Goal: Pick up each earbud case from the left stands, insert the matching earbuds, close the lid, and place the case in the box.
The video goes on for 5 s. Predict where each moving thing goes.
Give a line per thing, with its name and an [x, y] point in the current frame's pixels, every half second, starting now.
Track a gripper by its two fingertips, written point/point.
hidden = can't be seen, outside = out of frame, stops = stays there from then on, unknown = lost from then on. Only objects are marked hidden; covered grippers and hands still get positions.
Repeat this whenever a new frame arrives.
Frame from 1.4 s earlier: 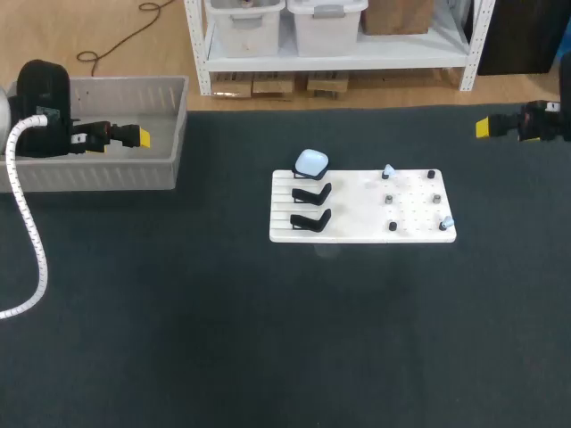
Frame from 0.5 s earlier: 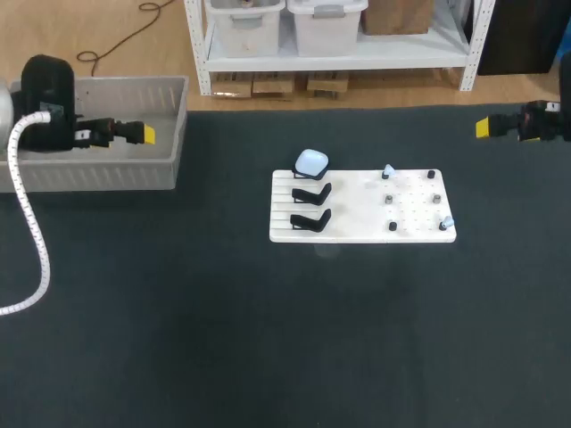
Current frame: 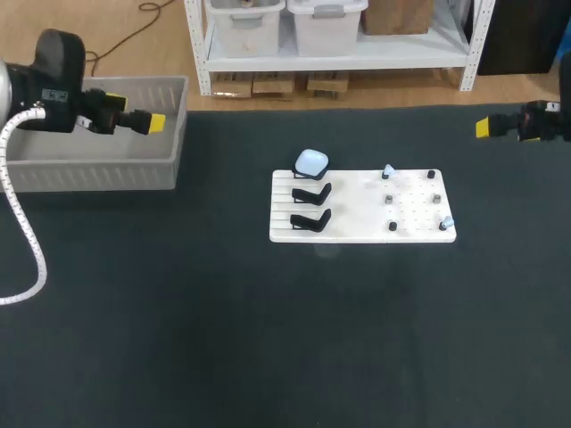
robot's left gripper: [125, 105]/[160, 122] [169, 95]/[184, 131] [216, 100]/[219, 138] [248, 120]/[247, 153] [275, 137]/[271, 169] [294, 148]/[292, 177] [300, 154]/[300, 177] [304, 154]/[303, 174] [306, 155]/[306, 172] [309, 158]/[309, 171] [310, 159]/[309, 168]

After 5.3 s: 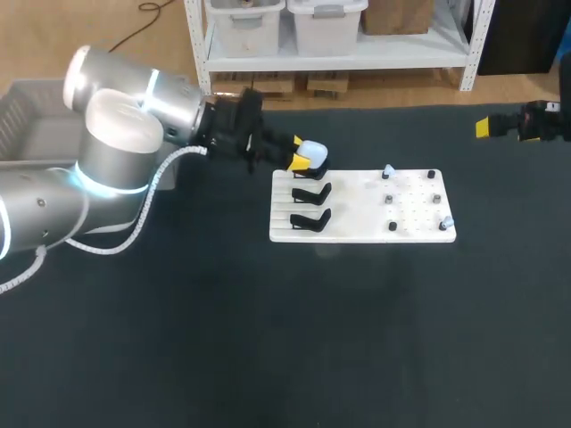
light blue earbud case: [311, 154] [308, 149] [304, 144] [302, 146] [303, 151] [305, 154] stops
robot's left gripper: [309, 152]/[308, 162] [309, 133]/[309, 142] [304, 144]/[303, 154] [301, 145]/[301, 155] [305, 150]/[306, 161] [304, 152]/[304, 163] [307, 152]/[307, 163] stops
robot's right gripper: [479, 133]/[519, 136] [479, 133]/[519, 136] [479, 133]/[519, 136] [479, 133]/[519, 136] [478, 133]/[518, 135] [444, 146]/[482, 141] [397, 164]/[436, 153] [359, 175]/[399, 159] [329, 175]/[371, 161] [315, 171]/[357, 160] [312, 167]/[354, 158]

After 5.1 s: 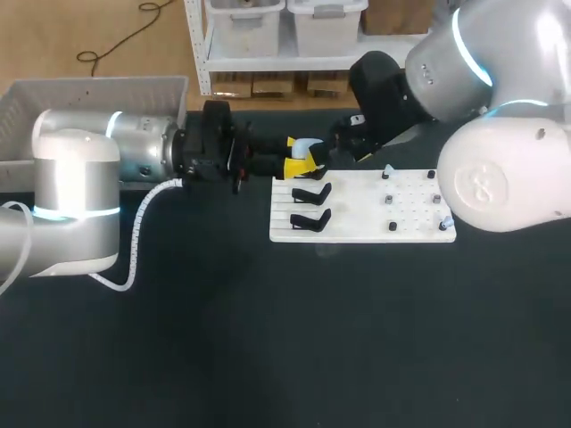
robot's right gripper: [312, 166]/[354, 157] [313, 157]/[355, 149] [326, 134]/[369, 122] [398, 175]/[449, 157] [427, 219]/[477, 195] [440, 234]/[481, 209] [445, 229]/[467, 214] [444, 226]/[462, 215] [445, 226]/[458, 218] [447, 227]/[456, 221] [443, 216]/[452, 211]

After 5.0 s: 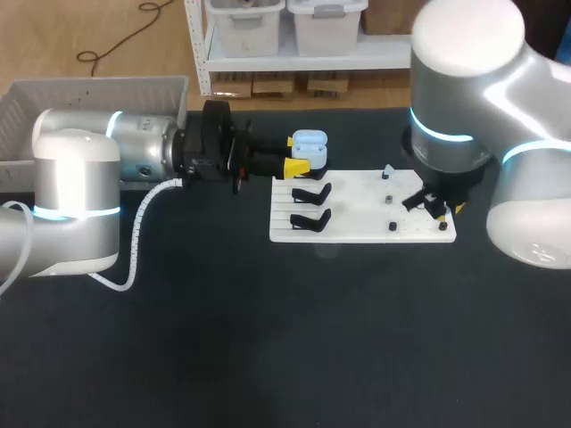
light blue earbud case: [310, 150] [310, 150] [310, 150] [312, 154] [322, 167] [327, 170] [330, 171] [333, 173] stops
light blue earbud: [444, 212] [413, 169] [391, 157] [372, 148] [366, 152] [365, 158] [355, 158] [347, 159] [344, 161] [341, 164] [335, 167]
robot's left gripper: [310, 152]/[308, 163] [310, 152]/[308, 163] [310, 152]/[308, 163] [313, 156]/[312, 167] [323, 172]/[322, 184] [327, 172]/[326, 184] [329, 171]/[328, 182] [334, 175]/[334, 187] stops
robot's right gripper: [443, 216]/[452, 211] [409, 174]/[420, 171] [372, 157]/[384, 155] [369, 150]/[381, 148] [364, 158]/[375, 160] [363, 160]/[374, 162] [351, 161]/[361, 164] [345, 160]/[353, 164] [345, 160]/[354, 165] [342, 166]/[350, 170] [336, 168]/[344, 173]

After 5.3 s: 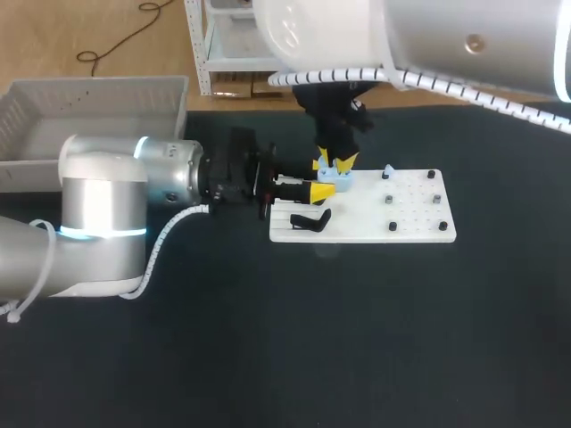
light blue earbud case: [335, 173] [335, 173] [335, 173] [332, 172] [317, 169] [302, 166] stops
light blue earbud: [335, 168] [336, 169] [339, 171] [337, 172] [322, 169] [307, 166] stops
robot's left gripper: [335, 175]/[334, 187] [335, 175]/[334, 187] [335, 175]/[335, 187] [335, 175]/[335, 187] [315, 172]/[315, 183] [302, 169]/[301, 180] stops
robot's right gripper: [337, 168]/[344, 172] [340, 167]/[347, 172] [342, 171]/[348, 175] [323, 148]/[352, 167] [352, 130]/[401, 151] [353, 129]/[408, 159] [359, 130]/[413, 160] [363, 120]/[420, 145] [362, 126]/[423, 132] [376, 131]/[435, 131] [383, 136]/[440, 137]

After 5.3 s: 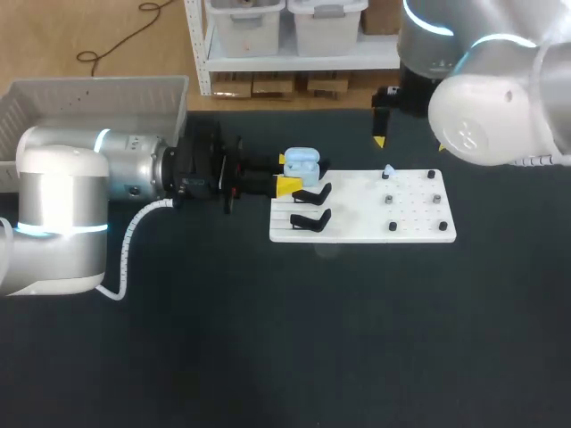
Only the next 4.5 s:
light blue earbud: [389, 170] [389, 170] [389, 170] [389, 170] [389, 170] [389, 170] [391, 157] [393, 144] [387, 129] [358, 122]
robot's right gripper: [386, 145]/[438, 148] [386, 158]/[420, 162] [386, 164]/[405, 166] [385, 170]/[401, 172] [385, 172]/[399, 174] [385, 174]/[396, 175] [386, 174]/[394, 175] [390, 156]/[400, 156] [387, 131]/[398, 128] [353, 123]/[363, 120]

